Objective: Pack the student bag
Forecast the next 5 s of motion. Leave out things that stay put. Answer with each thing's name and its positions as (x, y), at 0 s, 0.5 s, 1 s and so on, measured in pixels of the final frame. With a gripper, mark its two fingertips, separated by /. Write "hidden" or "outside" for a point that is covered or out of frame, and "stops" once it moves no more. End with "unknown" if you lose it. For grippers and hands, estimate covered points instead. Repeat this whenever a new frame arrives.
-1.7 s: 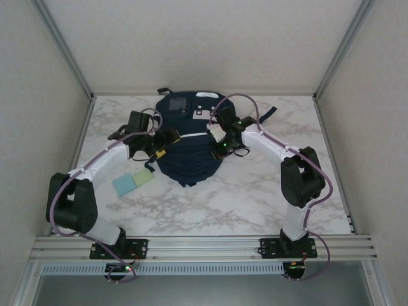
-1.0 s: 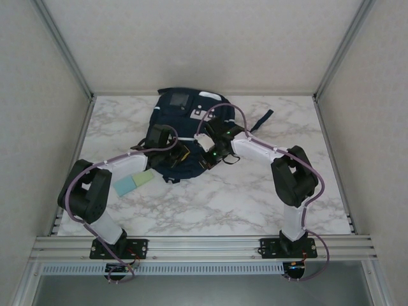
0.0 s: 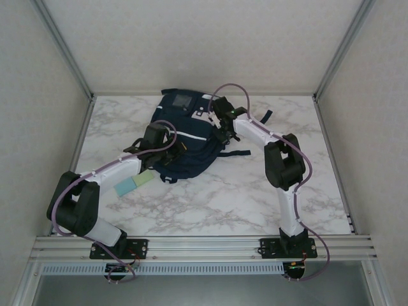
navy blue backpack: (190, 133) (189, 133) (189, 133) (188, 132) (190, 129) (191, 126) stops
left gripper: (175, 160)/(186, 149) (170, 160)/(181, 150) (166, 159)/(177, 151) (164, 159)/(176, 152) (175, 158)/(184, 153) (186, 157)/(193, 153) (188, 155)/(195, 151) (175, 154)/(182, 150) (172, 154)/(179, 150) (178, 154)/(184, 151) (183, 154)/(188, 152)
right gripper: (220, 140)/(224, 143) (221, 135)/(224, 139) (222, 131)/(224, 135) (223, 129)/(224, 133) (223, 134)/(224, 140) (223, 140)/(224, 147) (220, 143)/(222, 150) stops

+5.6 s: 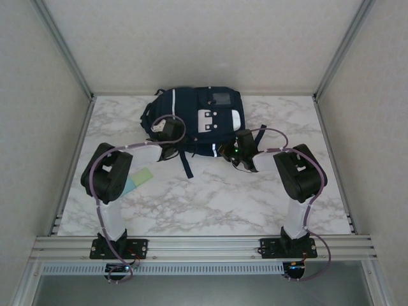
navy blue backpack: (194, 120) (194, 120) (194, 120) (194, 120) (194, 120) (194, 120) (194, 120) (197, 122) (203, 126) (205, 131) (206, 131)
left gripper: (175, 149)/(181, 146) (174, 149)/(180, 146) (174, 149)/(181, 147) (174, 149)/(181, 147) (175, 148)/(182, 145) (179, 146)/(186, 142) (184, 146)/(191, 142) (183, 148)/(191, 146) (189, 147)/(198, 145) (193, 152)/(205, 150) (184, 159)/(196, 159)
right gripper: (219, 149)/(222, 154) (221, 149)/(224, 154) (221, 149)/(224, 154) (222, 149)/(225, 154) (221, 145)/(225, 152) (219, 143)/(224, 152) (218, 145)/(223, 152) (218, 146)/(223, 153) (215, 146)/(224, 156) (209, 147)/(220, 160) (219, 153)/(224, 161)

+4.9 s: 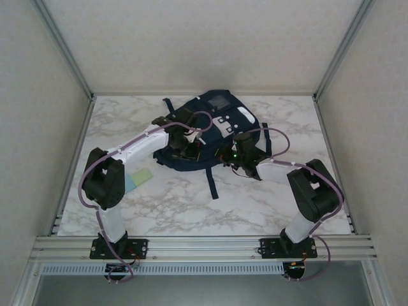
navy blue backpack: (207, 131) (202, 132) (210, 137) (214, 139) (216, 138) (218, 137) (219, 135) (215, 133) stops
left gripper: (186, 159)/(198, 159) (168, 158)/(178, 158) (200, 161)/(211, 163) (207, 163)/(218, 166) (206, 166)/(218, 167) (204, 167)/(213, 168) (200, 166)/(206, 167) (186, 155)/(192, 155) (167, 151)/(182, 150) (129, 167)/(163, 161) (126, 174)/(159, 163)
right gripper: (216, 153)/(222, 161) (238, 150)/(241, 156) (233, 139)/(241, 151) (228, 143)/(237, 155) (229, 145)/(236, 154) (237, 136)/(242, 143) (243, 130)/(246, 134) (240, 130)/(242, 135) (240, 125)/(240, 134) (233, 126)/(231, 136) (226, 139)/(224, 148)

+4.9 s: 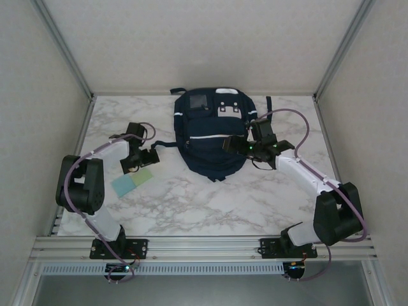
green sticky note pad: (142, 177) (146, 182) (149, 188) (155, 186) (171, 163) (186, 148) (192, 148) (203, 143) (248, 141) (274, 144) (269, 148)
left gripper: (125, 173)/(158, 161) (130, 181)/(162, 172) (135, 190)/(167, 184) (146, 187)/(166, 184) (167, 164)/(177, 159) (181, 152)/(190, 141) (184, 155)/(194, 141) (178, 148)/(196, 130) (194, 147)/(213, 140) (214, 153)/(224, 152) (218, 150)/(224, 148)
right gripper: (226, 139)/(224, 149) (227, 137)/(224, 147) (227, 136)/(225, 146) (224, 137)/(222, 148) (211, 142)/(210, 152) (196, 149)/(196, 159) (190, 149)/(190, 159) (202, 144)/(202, 152) (245, 144)/(245, 151) (269, 148)/(271, 154) (265, 152)/(267, 157)

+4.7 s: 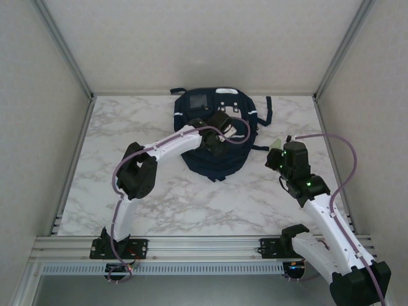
navy blue backpack: (215, 131) (215, 131) (216, 132) (216, 132) (215, 131) (213, 131) (208, 130) stops
green sticky note pad: (275, 146) (263, 149) (234, 145) (222, 135) (222, 134) (222, 134) (225, 136) (228, 137) hidden hidden hidden
left gripper: (218, 155)/(224, 152) (217, 147)/(223, 144) (216, 137)/(221, 135) (217, 132)/(221, 130) (216, 132)/(221, 130) (216, 131)/(220, 129) (215, 129)/(219, 128) (215, 129)/(219, 128) (215, 129)/(219, 128) (209, 129)/(222, 127) (185, 144)/(206, 138)
right gripper: (270, 150)/(272, 156) (260, 151)/(261, 157) (236, 144)/(235, 150) (223, 132)/(222, 138) (222, 131)/(221, 137) (222, 130)/(222, 139) (222, 129)/(229, 146) (228, 138)/(228, 144) (224, 130)/(222, 137) (227, 129)/(223, 138) (229, 132)/(224, 142)

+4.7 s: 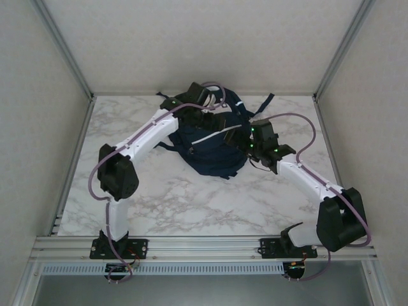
left gripper: (206, 129)/(224, 127) (172, 153)/(195, 145) (138, 177)/(166, 162) (110, 196)/(143, 177) (109, 197)/(142, 177) (111, 199)/(143, 177) (110, 198)/(143, 175) (113, 200)/(145, 178) (129, 185)/(151, 167) (142, 172)/(159, 155) (151, 163)/(169, 142)
right gripper: (230, 131)/(224, 141) (229, 133)/(224, 143) (227, 135)/(223, 145) (227, 137)/(223, 147) (228, 138)/(224, 148) (229, 138)/(225, 149) (227, 138)/(223, 149) (227, 140)/(223, 150) (211, 143)/(208, 153) (200, 145)/(197, 155) (197, 145)/(196, 154)

